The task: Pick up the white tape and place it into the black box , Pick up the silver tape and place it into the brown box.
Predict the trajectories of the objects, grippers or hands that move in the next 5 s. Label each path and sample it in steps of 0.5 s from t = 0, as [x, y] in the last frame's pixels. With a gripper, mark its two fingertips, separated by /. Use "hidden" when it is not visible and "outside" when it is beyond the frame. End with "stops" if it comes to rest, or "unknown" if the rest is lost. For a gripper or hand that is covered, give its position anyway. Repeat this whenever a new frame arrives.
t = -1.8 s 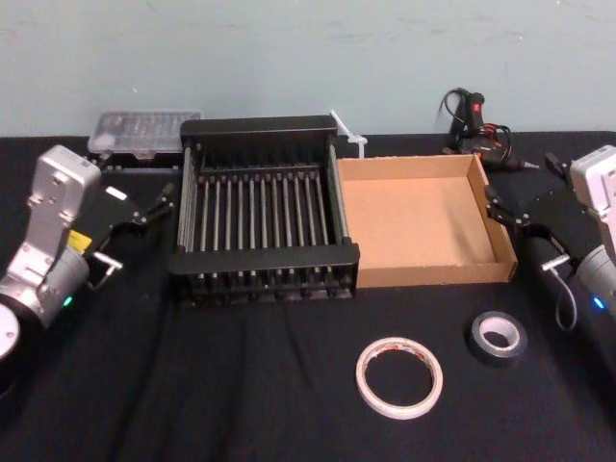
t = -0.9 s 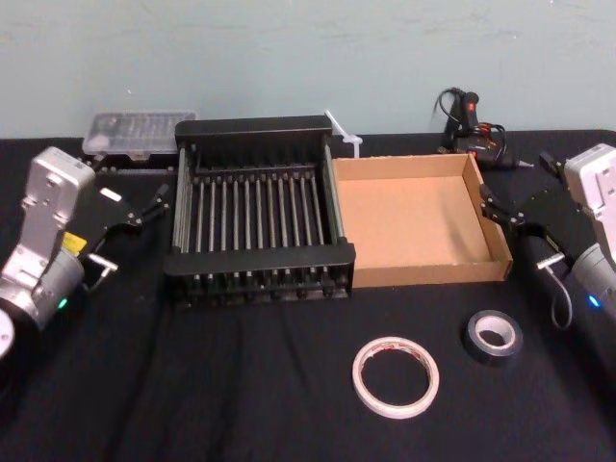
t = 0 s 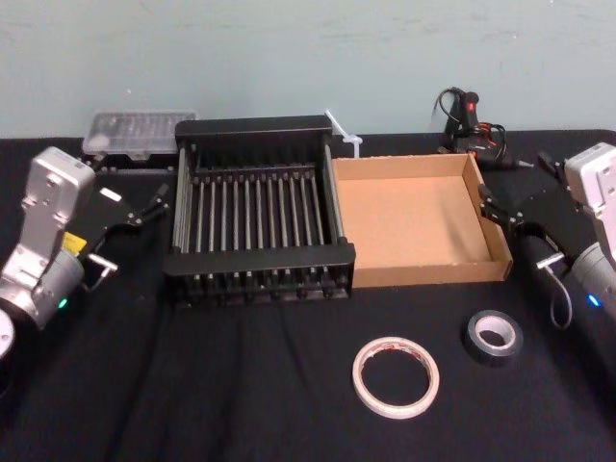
robot's right gripper: [491, 187]/[547, 161] [498, 190]/[554, 162] [508, 233]/[563, 203] [519, 293]/[571, 261] [519, 328]/[569, 297] [509, 328]/[558, 301] [501, 326]/[549, 301] [494, 328]/[540, 303] [492, 327]/[539, 304] [492, 328]/[539, 304] [501, 322]/[529, 308]

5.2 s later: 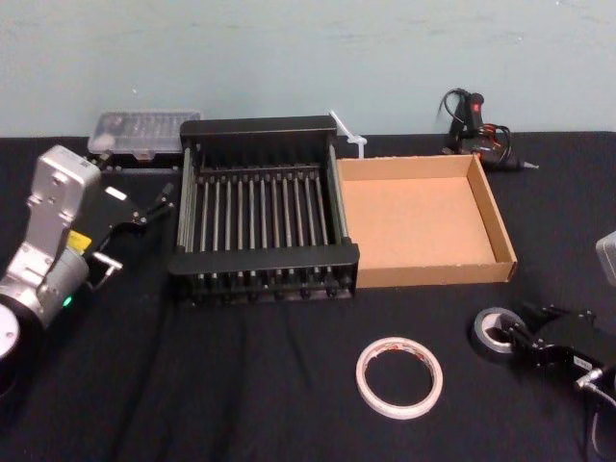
silver tape roll: [500, 335] [503, 334] [504, 333] [502, 317] [502, 288] [492, 261] [476, 240] [459, 219] [454, 225] [452, 237] [452, 237]
robot's right gripper: [507, 320]/[525, 311] [514, 318]/[522, 314] [514, 316]/[522, 312] [513, 304]/[521, 300] [518, 274]/[526, 270] [512, 236]/[521, 232] [493, 215]/[501, 212] [475, 206]/[483, 203] [472, 204]/[480, 202] [463, 206]/[486, 198] [453, 210]/[496, 194]

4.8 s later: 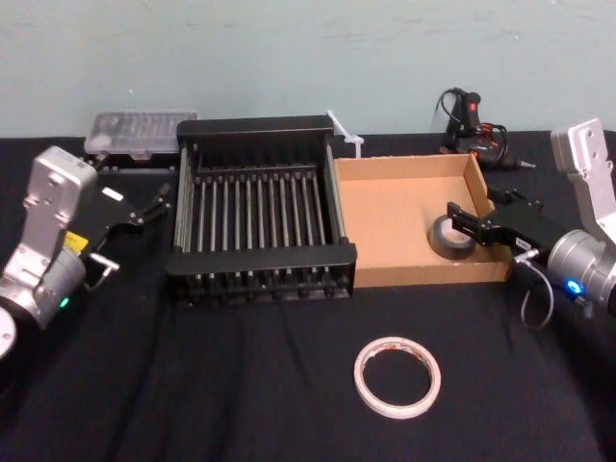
robot's right gripper: [456, 208]/[493, 195] [452, 211]/[498, 194] [457, 210]/[504, 193] [458, 239]/[505, 219] [432, 300]/[474, 271] [409, 339]/[447, 303] [401, 351]/[438, 313] [398, 358]/[434, 319] stops

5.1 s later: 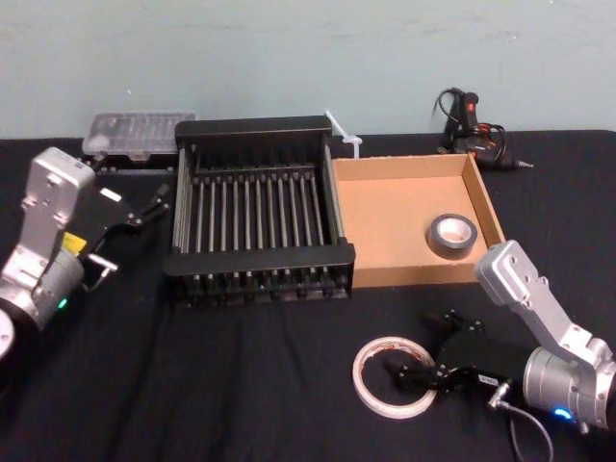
white tape roll: [398, 378] [398, 378] [398, 378] [397, 376] [397, 375] [399, 367] [423, 324] [449, 269] [439, 236] [401, 214] [355, 202]
robot's right gripper: [397, 361]/[433, 323] [397, 360]/[432, 323] [405, 351]/[424, 331] [416, 344]/[420, 340] [416, 344]/[420, 340] [418, 338]/[422, 333] [440, 297]/[445, 294] [475, 243]/[480, 240] [465, 211]/[470, 209] [427, 188]/[432, 185] [375, 176]/[380, 172]

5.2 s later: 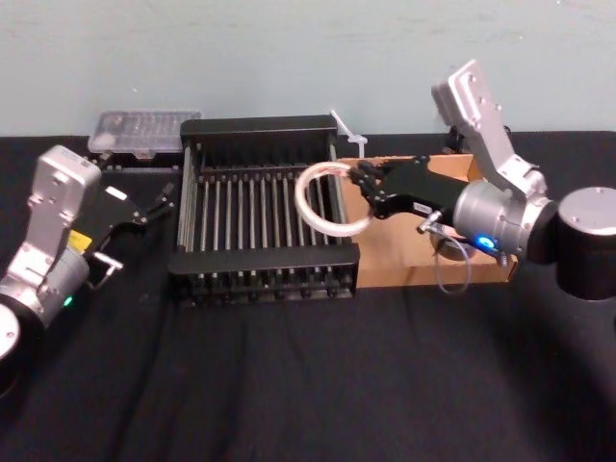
white tape roll: [334, 199] [303, 193] [302, 193] [296, 233] stops
robot's right gripper: [355, 173]/[359, 169] [323, 166]/[327, 162] [324, 166]/[328, 162] [313, 172]/[334, 155] [304, 179]/[343, 149] [325, 159]/[371, 128] [393, 166]/[446, 138] [424, 195]/[478, 172] stops

